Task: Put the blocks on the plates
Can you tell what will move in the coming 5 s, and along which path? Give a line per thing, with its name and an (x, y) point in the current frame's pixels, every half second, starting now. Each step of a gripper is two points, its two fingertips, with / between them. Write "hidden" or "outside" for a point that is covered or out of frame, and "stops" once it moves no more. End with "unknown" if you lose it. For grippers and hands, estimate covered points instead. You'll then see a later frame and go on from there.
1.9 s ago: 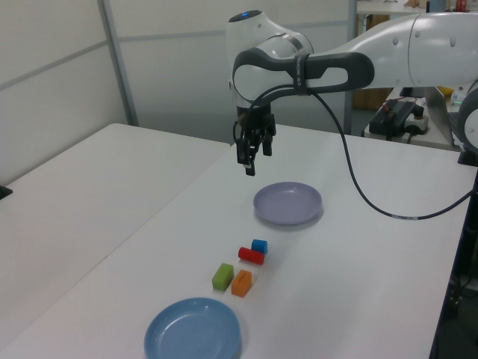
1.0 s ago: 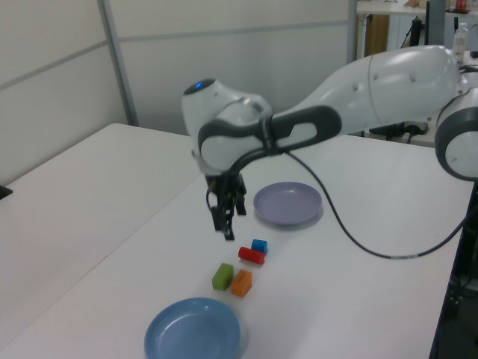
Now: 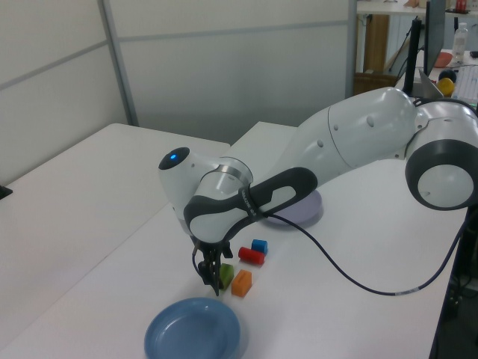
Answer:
green rectangular block: (223, 277) (222, 274) (212, 265) (200, 288) (200, 318) (209, 327) stops
gripper: (229, 259)/(220, 287) (229, 264)/(223, 285) (220, 252)/(213, 272) (208, 277)/(202, 300) (205, 312)/(201, 339) (205, 298)/(201, 335) (238, 254)/(230, 286) (257, 248)/(239, 276) (257, 265)/(239, 292) (254, 266)/(236, 293) (252, 272)/(239, 292)

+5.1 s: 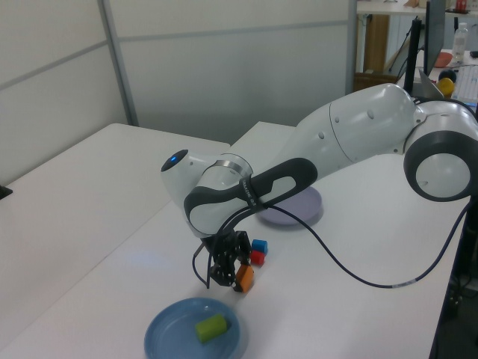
orange rectangular block: (243, 278) (226, 258) (194, 284) (190, 309) (192, 321) stops
red cylinder block: (252, 256) (252, 256) (252, 256) (252, 256) (252, 256) (252, 256) (252, 256) (252, 256) (252, 252) (251, 244) (268, 213)
gripper: (250, 273)/(239, 291) (233, 255)/(222, 270) (197, 275)/(186, 291) (195, 306)/(185, 323) (199, 300)/(185, 330) (217, 256)/(199, 282) (242, 240)/(223, 265) (255, 244)/(237, 268) (259, 253)/(245, 273) (257, 252)/(251, 260) (270, 208)/(262, 214)

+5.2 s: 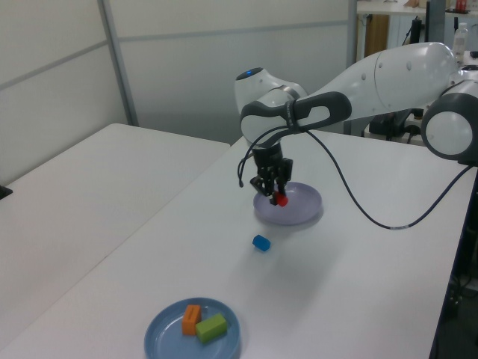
red cylinder block: (278, 197) (289, 200) (291, 201) (295, 199) (299, 197) (302, 196) stops
blue cylinder block: (261, 243) (261, 243) (261, 243) (261, 243) (261, 243) (261, 243) (261, 241) (265, 223) (276, 197) (281, 207) (281, 207)
gripper: (282, 198)/(274, 204) (296, 199)/(287, 205) (299, 195)/(278, 207) (286, 202)/(263, 217) (269, 231)/(248, 251) (274, 234)/(254, 254) (270, 241)/(257, 254) (264, 221)/(255, 228) (289, 195)/(280, 200) (289, 206)/(277, 212) (287, 183)/(265, 196)

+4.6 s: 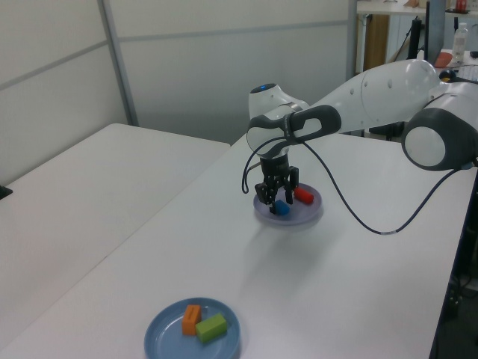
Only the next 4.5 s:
gripper: (290, 203)/(276, 212) (284, 178)/(261, 191) (269, 171)/(247, 187) (263, 176)/(243, 195) (264, 176)/(244, 195) (269, 176)/(249, 195) (266, 180)/(246, 200) stops

